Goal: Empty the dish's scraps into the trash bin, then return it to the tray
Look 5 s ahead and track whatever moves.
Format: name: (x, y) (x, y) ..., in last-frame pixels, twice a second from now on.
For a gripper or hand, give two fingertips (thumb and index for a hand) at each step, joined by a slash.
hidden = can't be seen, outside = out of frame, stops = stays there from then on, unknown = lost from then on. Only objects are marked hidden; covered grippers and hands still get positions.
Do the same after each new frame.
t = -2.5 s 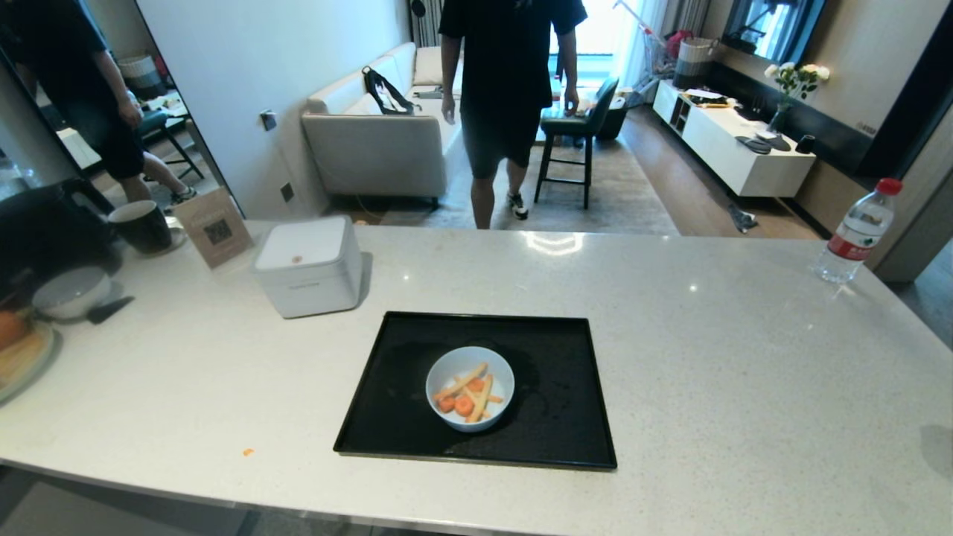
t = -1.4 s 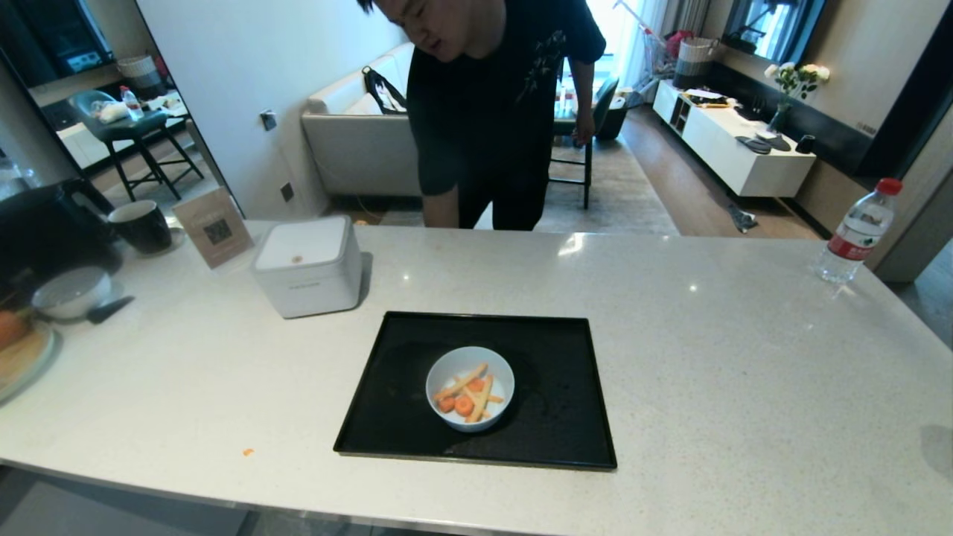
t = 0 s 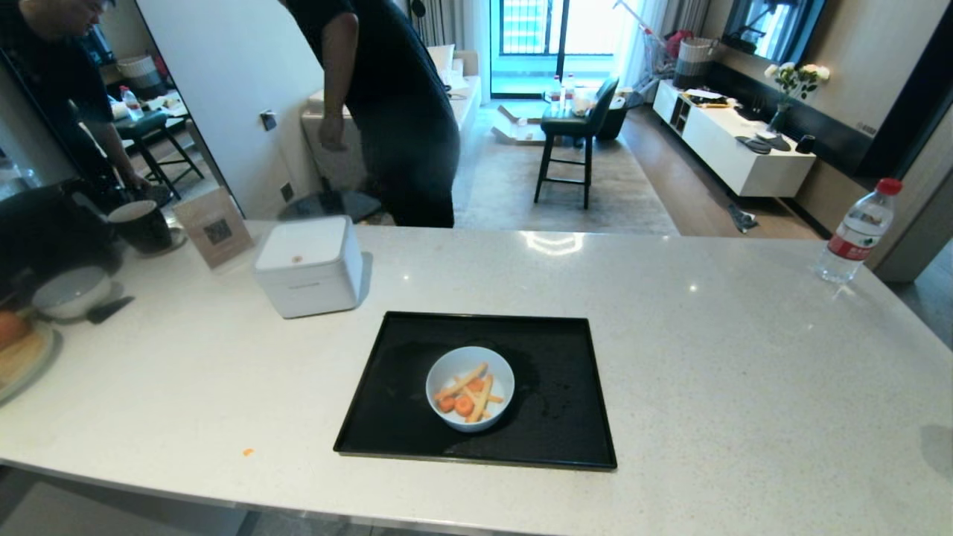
round black side table: (332, 219) (317, 197) (312, 182) (297, 183) stops
human hand on the left: outside (342, 170)/(333, 175) (349, 163)/(340, 169) (335, 175)/(326, 183) (361, 186)/(356, 195) (467, 166)/(464, 175) (562, 179)/(566, 185) (658, 191)/(668, 196) (747, 209)/(756, 214) (835, 227)/(844, 234) (914, 243)/(925, 250)
human hand on the right: (341, 144)/(331, 150) (329, 142)/(320, 148) (345, 152)/(338, 157) (367, 141)/(373, 150) (477, 134)/(482, 143) (502, 131)/(506, 140) outside outside outside outside outside

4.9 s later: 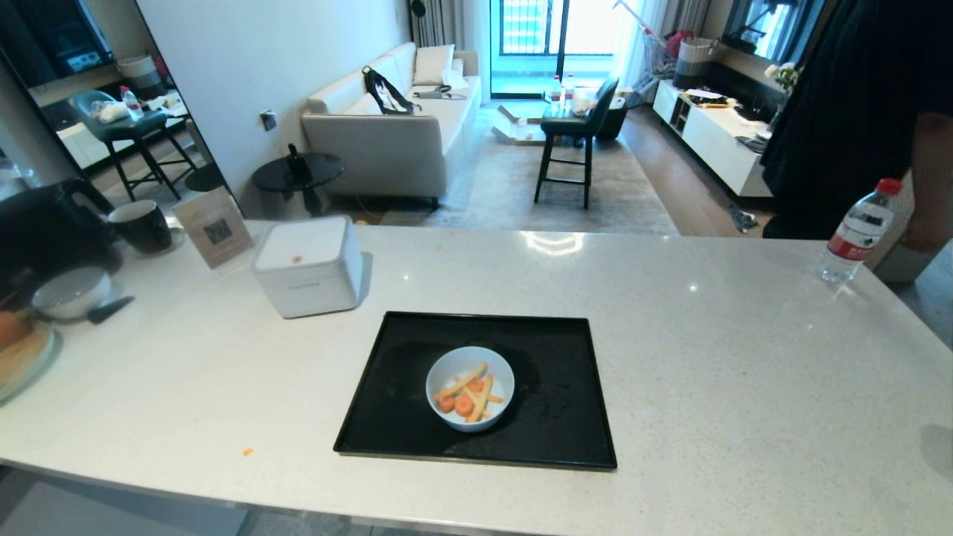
robot's left gripper: outside outside outside (121, 438)/(124, 439) (278, 333)/(280, 334) (334, 302)/(374, 322) (378, 288)/(432, 314) (389, 298)/(445, 325) (376, 316)/(433, 345) (372, 316)/(431, 348) (373, 324)/(433, 360)

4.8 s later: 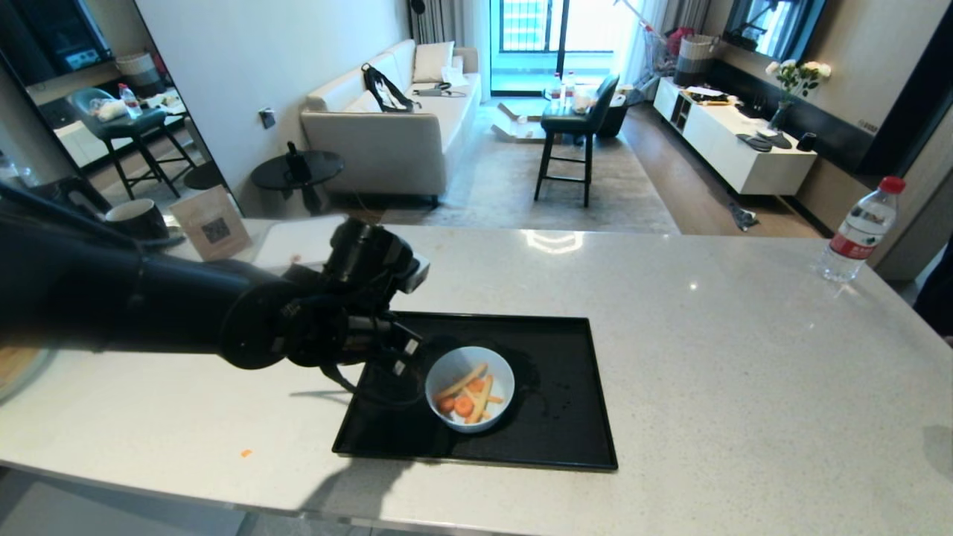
light blue bowl of vegetable scraps: (471, 389) (471, 389) (471, 389) (467, 382) (463, 376) (457, 371) (447, 366) (432, 370) (419, 381) (408, 388) (398, 397)
robot's left gripper: (367, 322)/(427, 357) (384, 329)/(444, 367) (400, 325)/(457, 360) (401, 331)/(455, 364) (394, 327)/(447, 359) (386, 333)/(439, 366) (398, 342)/(425, 359) (398, 362)/(400, 363) (382, 373)/(384, 375) (369, 374)/(372, 376) (361, 377)/(363, 379)

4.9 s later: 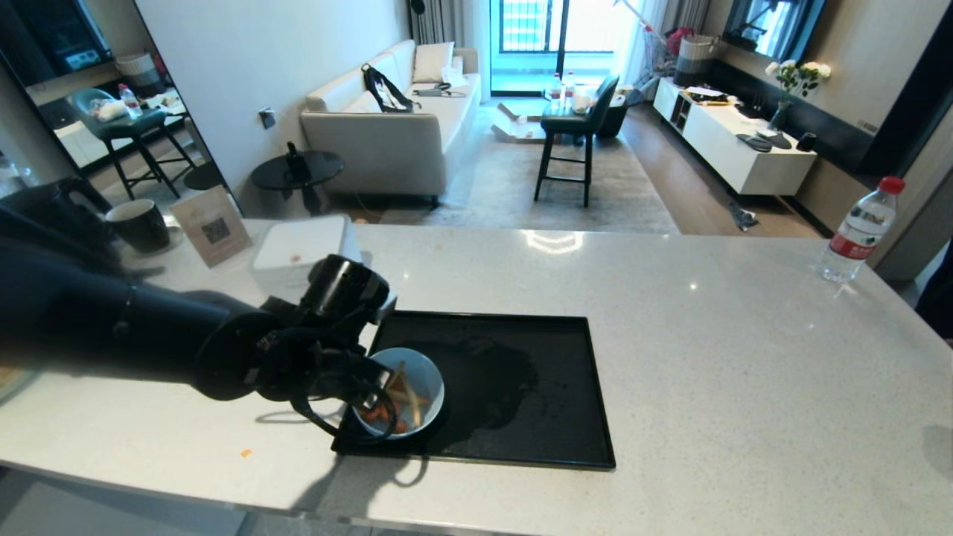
light blue bowl of vegetable scraps: (399, 393) (397, 414) (399, 426) (393, 436) (338, 435) (267, 437) (202, 467) (167, 491) (162, 496) (164, 500) (169, 500)
robot's left gripper: (362, 376)/(364, 377) (365, 397)/(367, 398) (364, 399)/(366, 400) (362, 410)/(364, 411) (302, 397)/(305, 398) (224, 421)/(226, 421) (143, 464)/(146, 464) (102, 507)/(106, 506) (100, 508)/(104, 507) (111, 515)/(114, 514) (111, 516)/(115, 515)

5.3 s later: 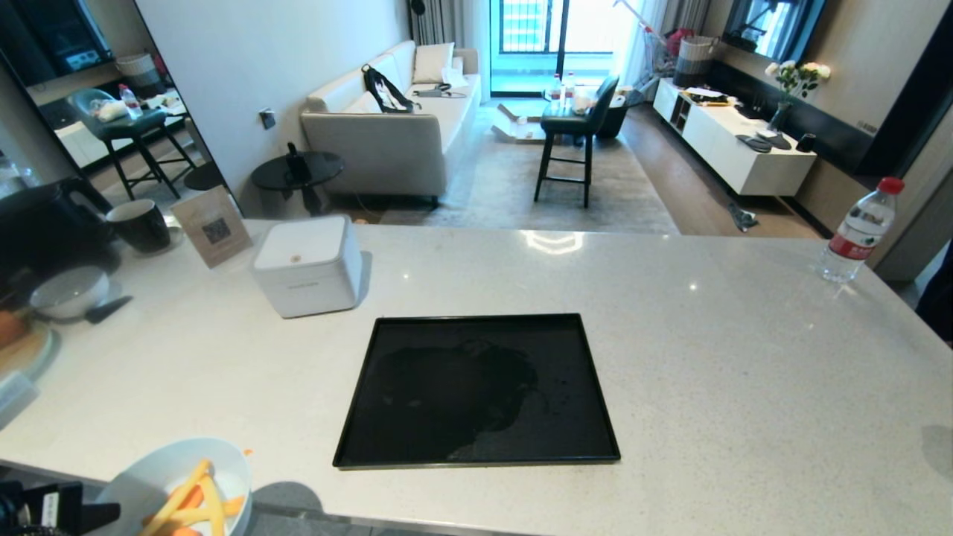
black rectangular tray: (476, 389) (476, 389) (476, 389) (476, 387) (478, 339) (480, 302) (481, 279) (481, 266) stops
round black side table: (299, 183) (299, 183) (299, 183) (299, 182) (304, 176) (312, 168) (317, 162) stops
human hand on the right: outside outside outside outside outside outside outside (741, 134)/(747, 141) (661, 117)/(666, 123) (608, 101)/(612, 107) (563, 86)/(567, 90)

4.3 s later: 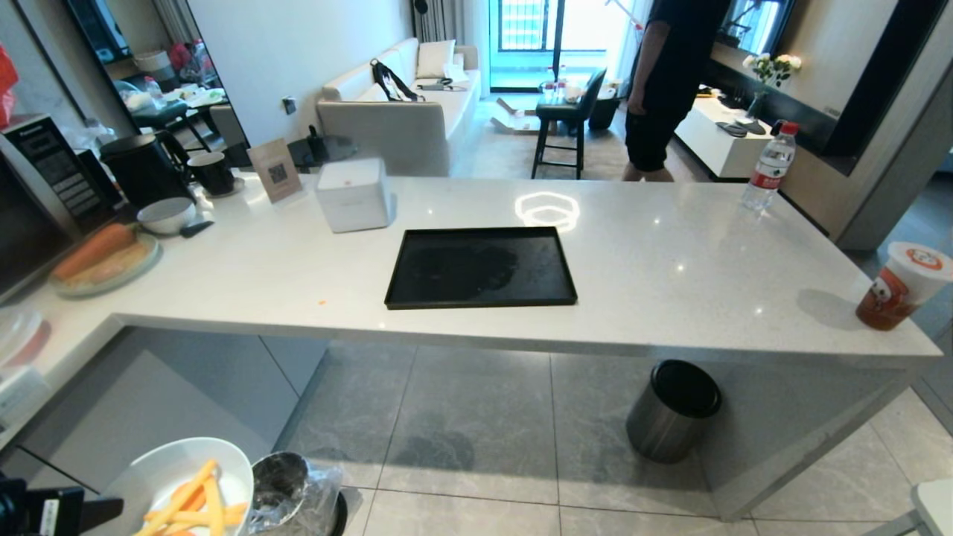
black rectangular tray: (481, 266) (481, 266) (481, 266) (481, 266) (481, 266) (481, 266) (481, 256) (480, 238) (479, 219) (477, 179) (476, 137)
human hand on the right: (628, 109)/(633, 115) (584, 93)/(588, 98) (555, 86)/(559, 91) (548, 92)/(552, 98) (513, 77)/(518, 83) (495, 91)/(499, 97) (440, 99)/(444, 105) (347, 91)/(352, 98) (253, 83)/(261, 91) (81, 56)/(82, 63) (15, 21)/(4, 24)

